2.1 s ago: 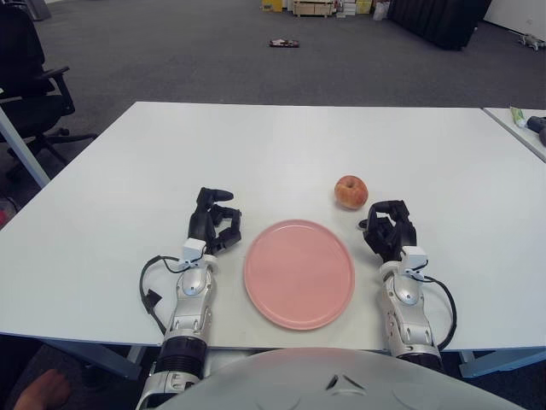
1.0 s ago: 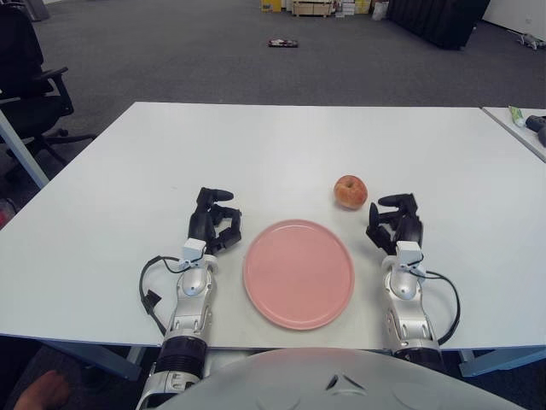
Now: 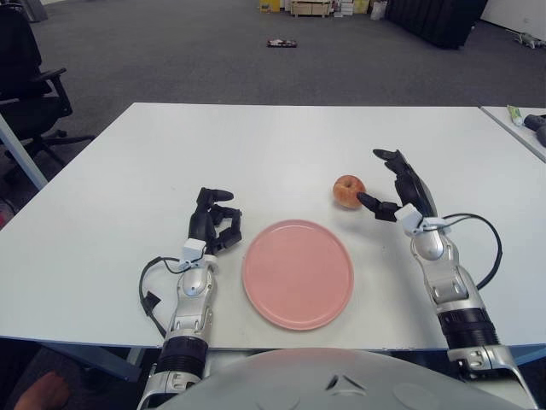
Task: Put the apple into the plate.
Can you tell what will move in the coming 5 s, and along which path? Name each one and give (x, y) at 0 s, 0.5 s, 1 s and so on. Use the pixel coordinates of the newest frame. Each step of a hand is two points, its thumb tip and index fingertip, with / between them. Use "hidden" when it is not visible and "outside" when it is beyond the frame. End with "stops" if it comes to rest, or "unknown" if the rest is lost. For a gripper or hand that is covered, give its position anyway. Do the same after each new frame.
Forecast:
red apple: (351, 192) (351, 192) (349, 190) (347, 188) (346, 185) (345, 184) (346, 183) (350, 182) (353, 180) (354, 179) (351, 174)
right robot hand: (358, 196)/(374, 151) (344, 190)/(363, 133) (339, 196)/(356, 144) (334, 202)/(350, 155) (333, 202)/(349, 159) (334, 200)/(349, 162) (336, 200)/(347, 167) (341, 200)/(349, 166) (342, 196)/(353, 165) (341, 191)/(357, 163) (337, 188)/(348, 156)

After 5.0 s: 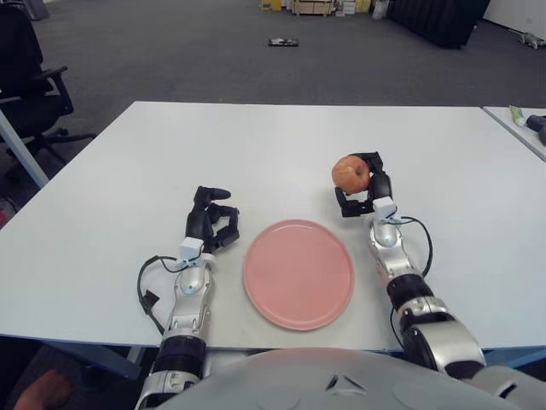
red apple: (351, 174) (335, 195) (318, 234) (313, 241) (308, 247) (299, 249) (285, 253) (288, 252) (303, 250) (316, 251) (316, 257)
right robot hand: (337, 188)/(348, 156) (326, 216)/(325, 174) (317, 262)/(297, 213) (315, 268)/(294, 217) (313, 274)/(292, 222) (307, 274)/(288, 215) (302, 270)/(288, 194) (310, 264)/(301, 187) (342, 229)/(340, 174) (369, 201)/(373, 167) (379, 202)/(384, 188)

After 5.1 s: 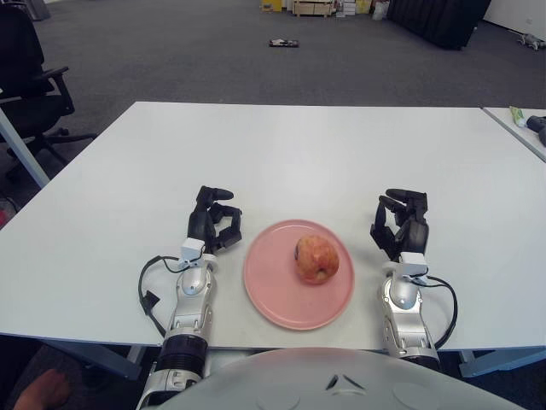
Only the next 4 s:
red apple: (317, 259) (311, 251) (304, 246) (301, 242) (303, 241) stops
right robot hand: (381, 202)/(386, 192) (371, 207)/(375, 202) (366, 212)/(368, 209) (363, 215)/(364, 212) (364, 214)/(365, 211) (364, 214)/(365, 210) (366, 214)/(367, 210) (367, 213)/(368, 209) (370, 212)/(371, 208)

